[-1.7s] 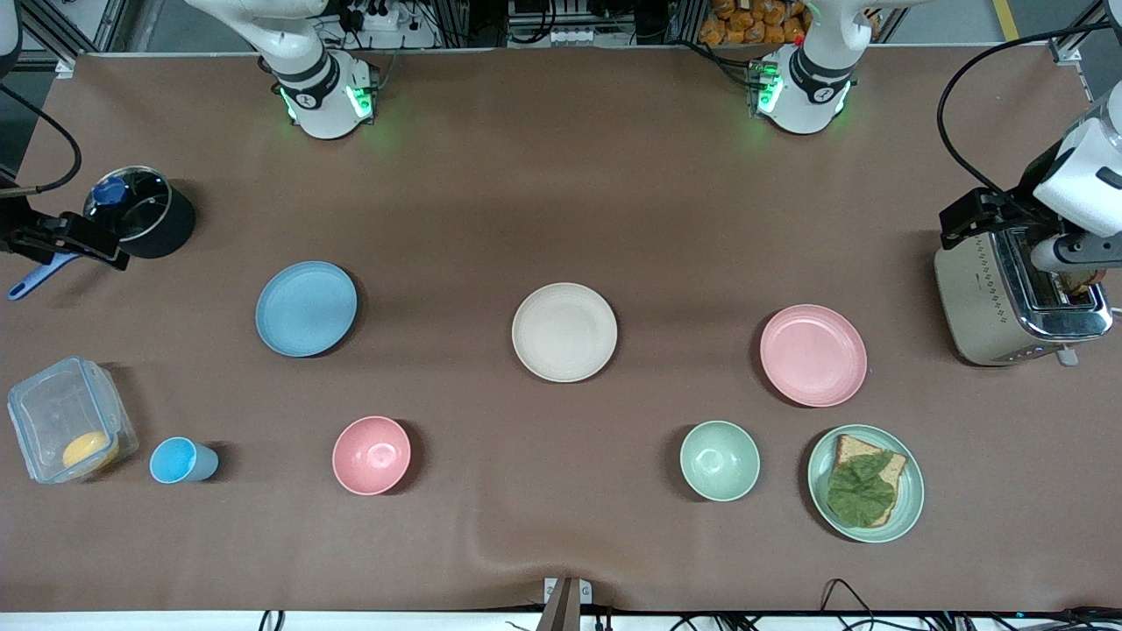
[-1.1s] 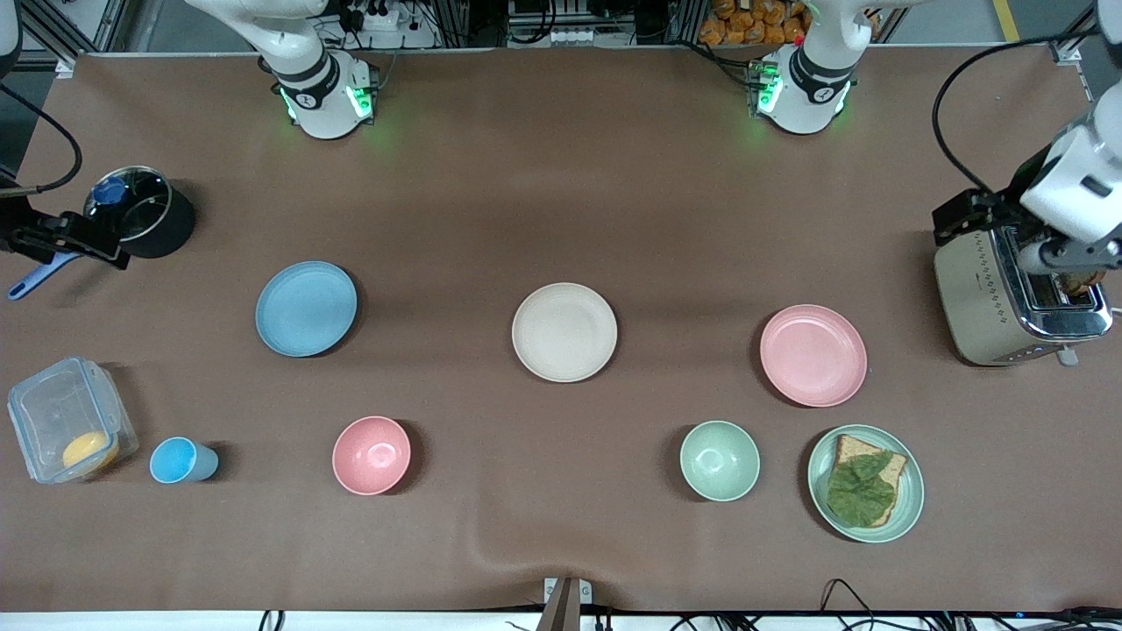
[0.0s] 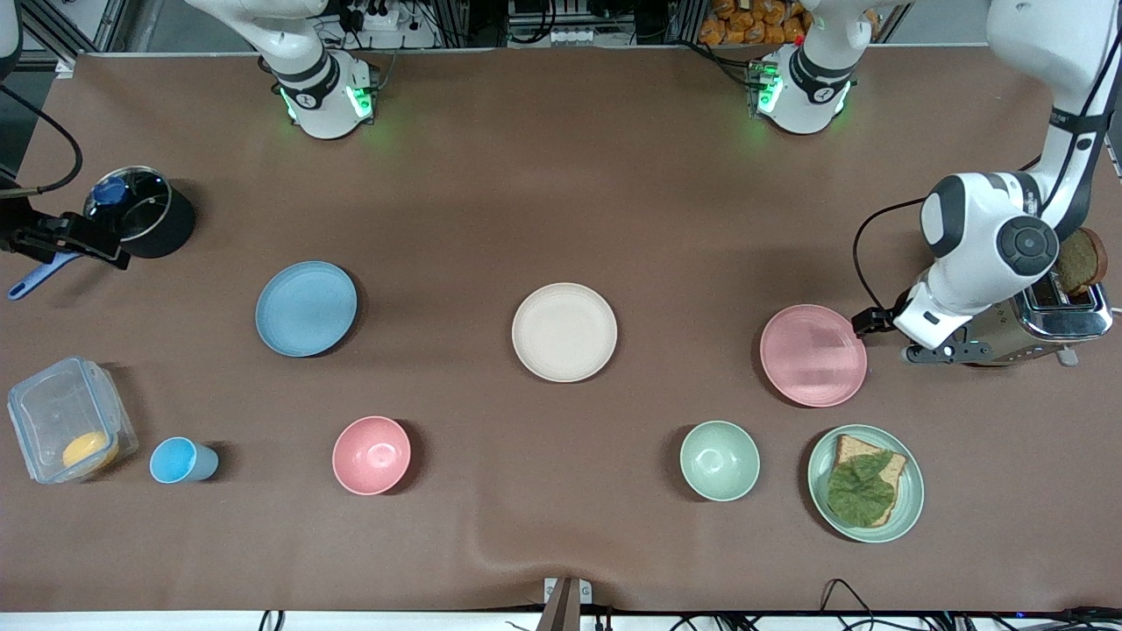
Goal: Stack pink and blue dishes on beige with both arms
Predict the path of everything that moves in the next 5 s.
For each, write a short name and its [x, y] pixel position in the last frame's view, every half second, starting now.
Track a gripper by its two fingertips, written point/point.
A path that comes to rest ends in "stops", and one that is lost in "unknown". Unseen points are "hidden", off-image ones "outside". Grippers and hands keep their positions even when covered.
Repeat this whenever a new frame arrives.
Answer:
pink plate: [813, 354] [813, 354] [813, 354] [809, 353] [790, 348] [732, 326] [657, 304] [597, 297] [568, 299] [568, 312] [572, 320]
robot's left gripper: [860, 335]/[908, 333] [848, 339]/[891, 337] [847, 342]/[875, 341] [857, 345]/[860, 345] [846, 349]/[848, 349] [790, 330]/[793, 330] [710, 301]/[712, 301] [632, 286]/[634, 286] [620, 297]/[622, 297] [616, 308]/[618, 308] [622, 317]/[624, 317]
robot's right gripper: [57, 258]/[125, 263] [57, 258]/[125, 263] [57, 258]/[125, 263] [57, 258]/[125, 263] [80, 262]/[145, 266] [159, 292]/[214, 293] [207, 303]/[255, 298] [218, 313]/[262, 304] [234, 313]/[275, 304] [263, 310]/[275, 308] [259, 308]/[262, 308]

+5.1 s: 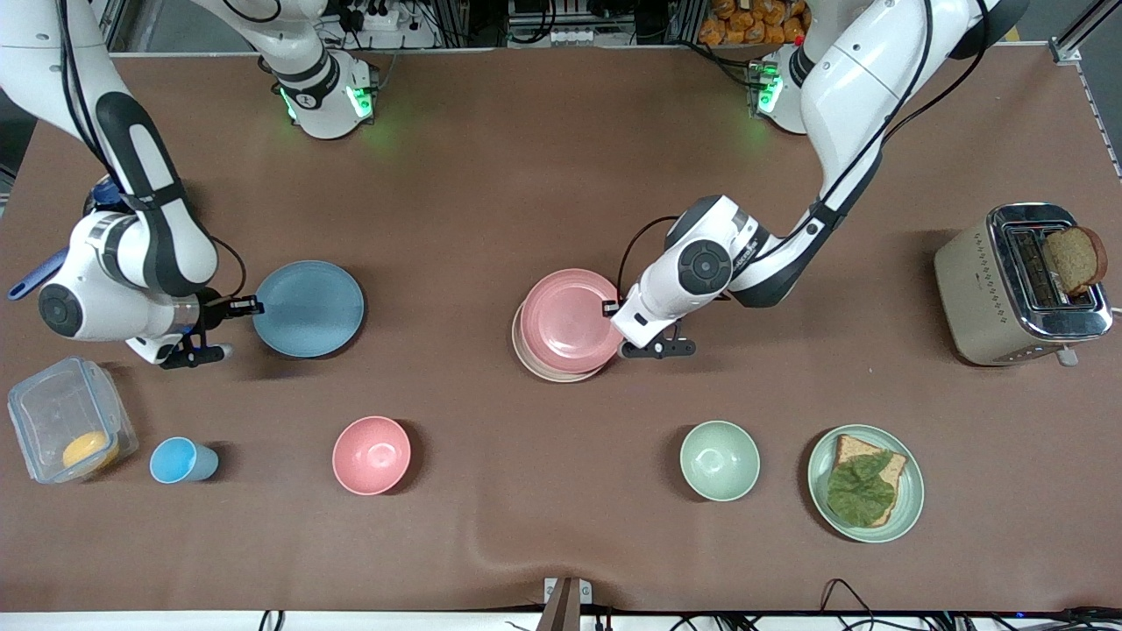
blue plate: [309, 308] [296, 312] [293, 317] [291, 319] [356, 321] [463, 303] [527, 305] [555, 316] [561, 326] stops
robot's left gripper: [622, 317]/[624, 317] [615, 321]/[617, 321] [613, 322]/[615, 322] [599, 323]/[624, 323] [639, 350]/[688, 347] [768, 345]/[829, 340] [840, 309]/[908, 300] [876, 295]/[948, 284] [923, 272]/[998, 263] [934, 268]/[1010, 260] [932, 267]/[1008, 260]
robot's right gripper: [258, 308]/[260, 307] [244, 313]/[246, 312] [239, 318]/[241, 318] [237, 319]/[239, 319] [299, 316]/[302, 316] [421, 291]/[423, 291] [484, 294]/[486, 295] [510, 304]/[512, 304] [507, 311]/[521, 313] [463, 328]/[503, 336] [363, 346]/[407, 354]

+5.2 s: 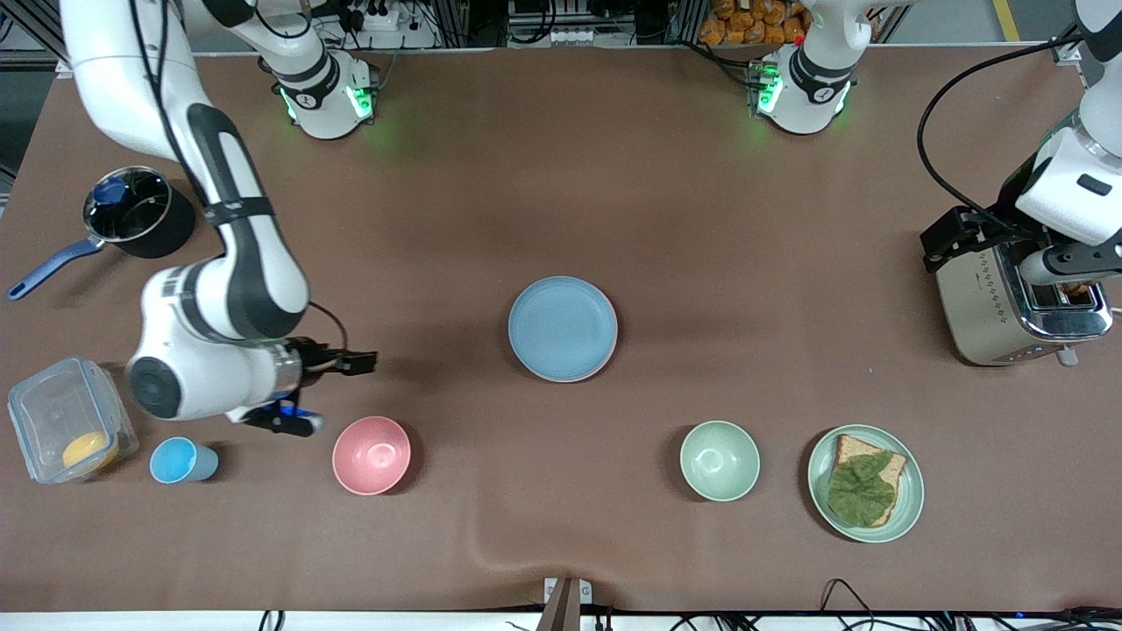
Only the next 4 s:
robot's left gripper: [930, 267]/[1007, 260] [928, 267]/[1003, 260] [928, 267]/[1003, 260] [929, 267]/[1004, 260] [929, 267]/[1004, 259] [925, 264]/[999, 258] [924, 263]/[998, 257] [923, 261]/[998, 257] [918, 245]/[993, 244]
robot's right gripper: [327, 349]/[372, 357] [212, 335]/[265, 343] [142, 287]/[201, 296] [94, 262]/[157, 272] [76, 262]/[141, 271] stops

